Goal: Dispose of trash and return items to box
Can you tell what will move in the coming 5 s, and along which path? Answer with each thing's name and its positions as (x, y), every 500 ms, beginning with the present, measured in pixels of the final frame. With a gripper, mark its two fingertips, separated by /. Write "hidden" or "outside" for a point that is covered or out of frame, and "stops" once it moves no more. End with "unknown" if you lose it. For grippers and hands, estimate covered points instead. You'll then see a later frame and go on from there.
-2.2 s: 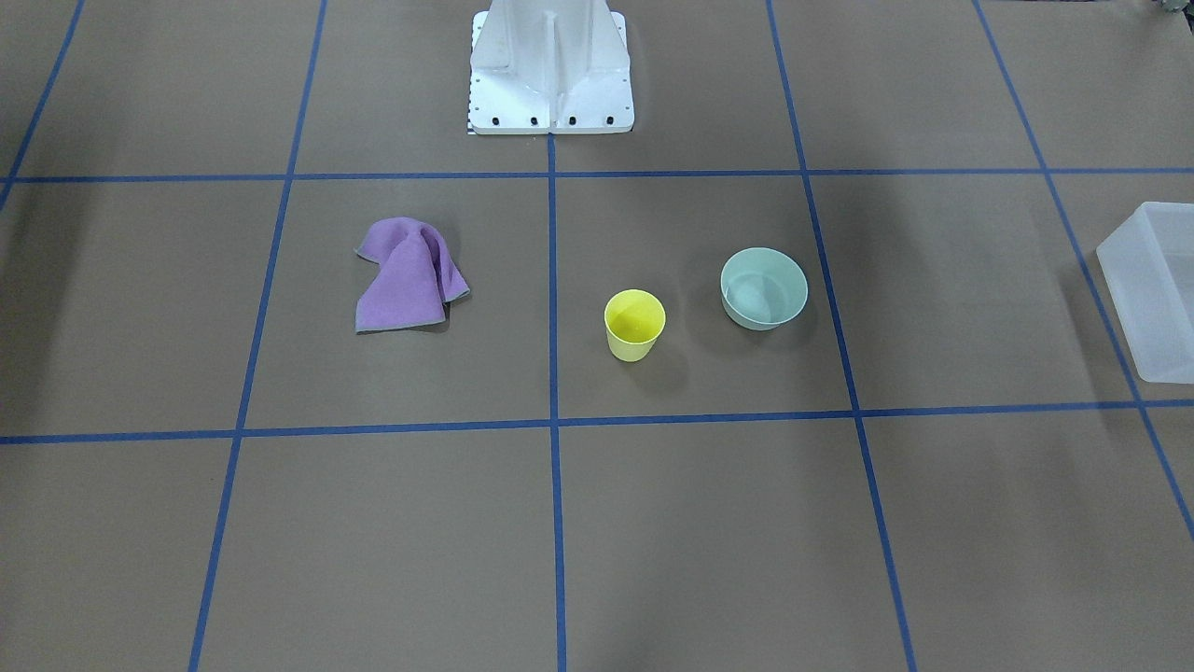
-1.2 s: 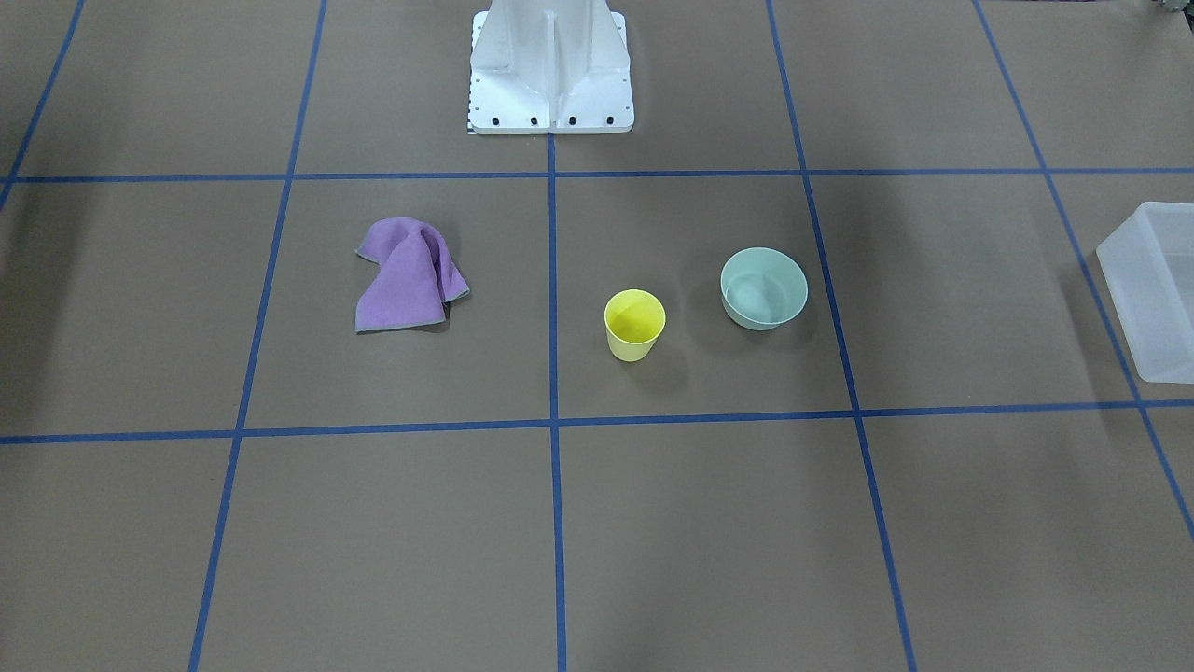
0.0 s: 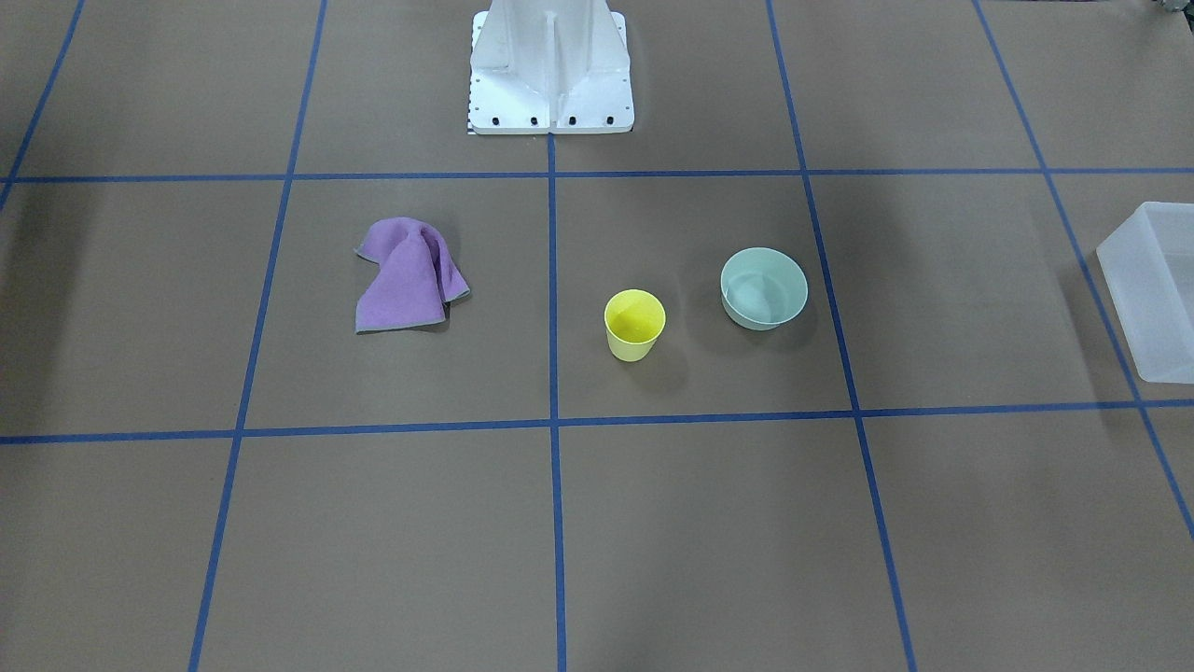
mint green bowl: (763, 289) (763, 289) (763, 289) (763, 289) (763, 289) (763, 289) (761, 290) (767, 291) (849, 293) (912, 295) hidden
robot's left gripper: outside outside (1133, 279)/(1064, 287) (919, 267)/(856, 271) (844, 288)/(788, 294) (827, 288)/(772, 293) (809, 292)/(775, 295) (785, 281)/(784, 282) (831, 269)/(830, 270) (995, 291)/(994, 291) outside
robot's right gripper: outside outside outside outside outside outside outside outside outside (106, 261)/(26, 271) (290, 263)/(212, 277)

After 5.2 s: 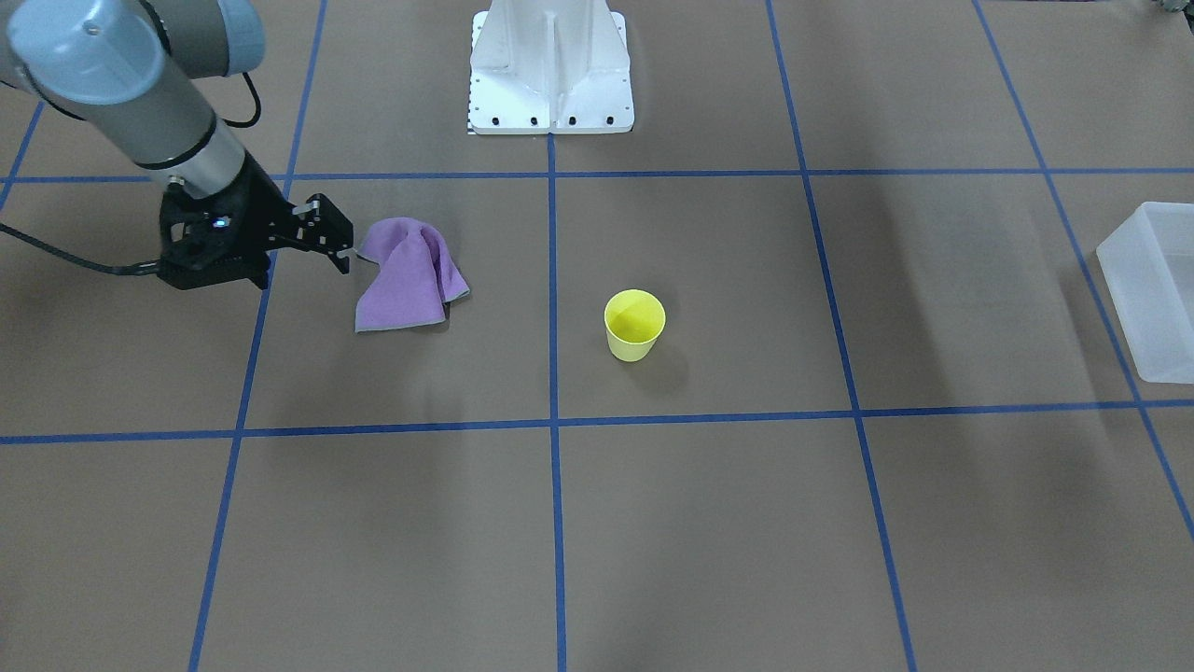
purple cloth: (407, 276) (407, 276) (407, 276) (408, 267) (410, 255) (410, 244) (379, 236) (347, 227) (256, 228) (126, 236) (11, 243)
robot's left gripper: outside outside outside outside outside outside outside outside outside outside outside/(1189, 279)
robot's right gripper: (345, 266)/(270, 279) (415, 271)/(350, 282) (448, 262)/(385, 272) (443, 258)/(400, 264) (419, 231)/(417, 232) (401, 210)/(400, 210) (379, 203)/(377, 203) (344, 186)/(343, 187) (233, 180)/(231, 181) (45, 189)/(43, 189) outside

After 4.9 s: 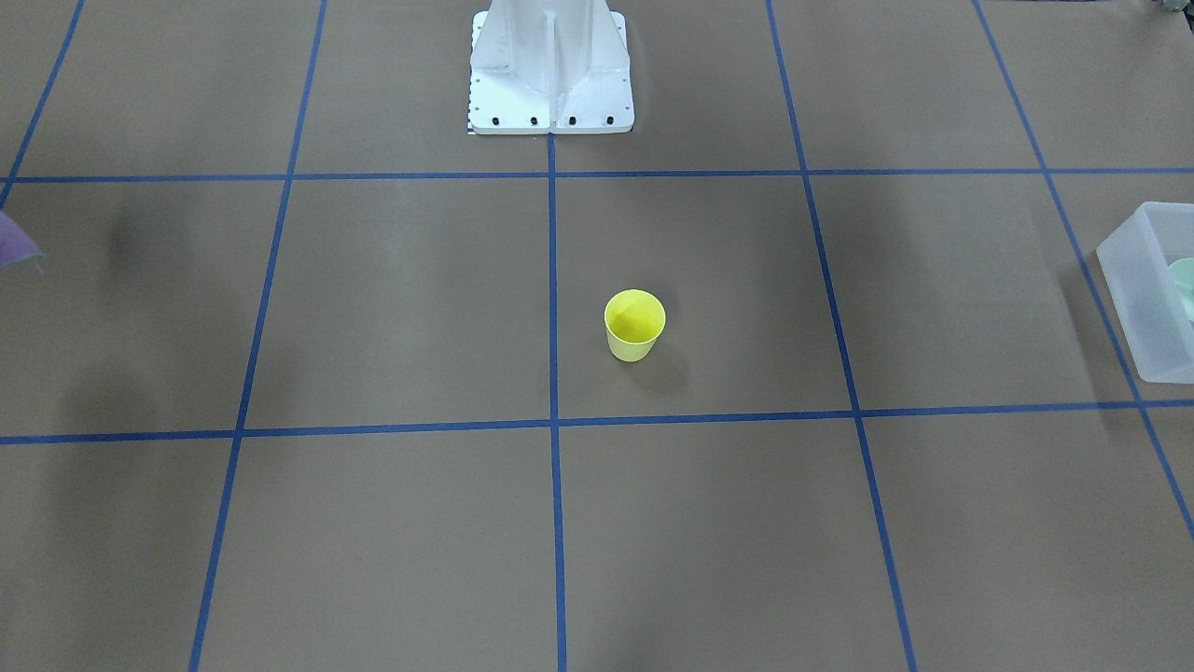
yellow cup: (634, 325) (634, 325) (634, 325) (634, 325) (634, 325) (634, 325) (634, 325) (629, 310) (633, 297) (839, 332) (1019, 362)
robot's left gripper: outside (1008, 295)/(957, 305) (832, 296)/(778, 307) (793, 293)/(738, 303) (719, 287)/(664, 298) (698, 297)/(645, 306) (676, 306)/(641, 312) (648, 311)/(646, 312) (649, 293)/(647, 294) (790, 339)/(789, 340) (1073, 353)/(1071, 353)
robot's right gripper: outside outside outside outside outside outside outside outside outside (13, 168)/outside outside

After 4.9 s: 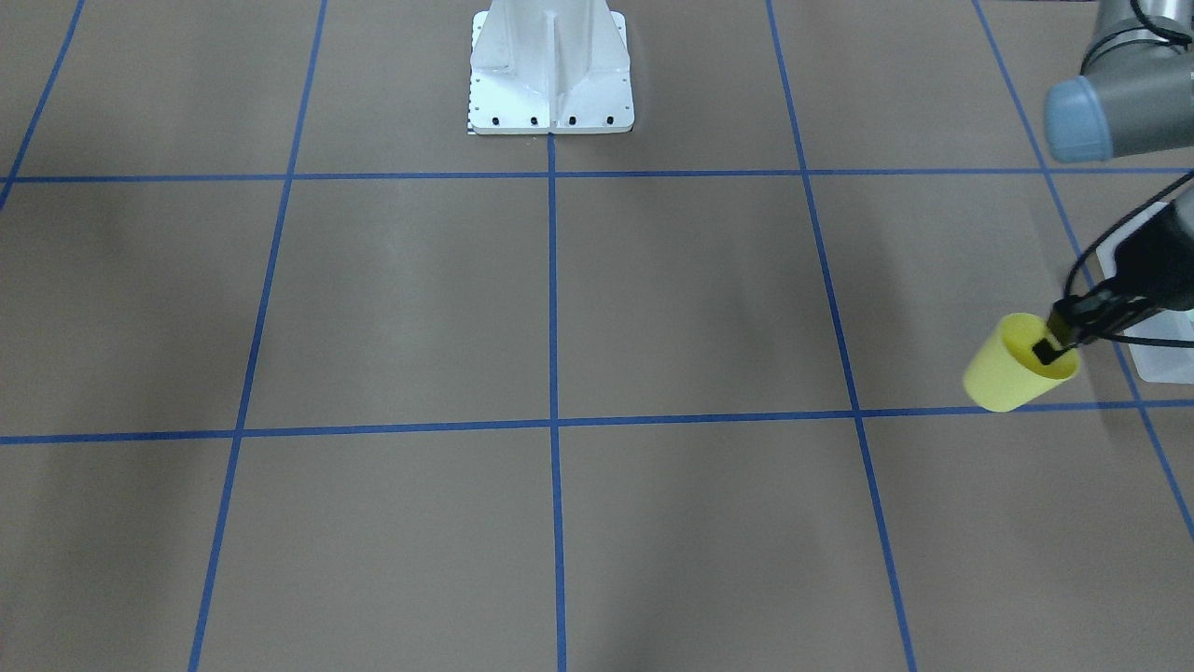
robot's left gripper: (1036, 356)/(1034, 357) outside outside outside outside outside outside outside outside outside outside

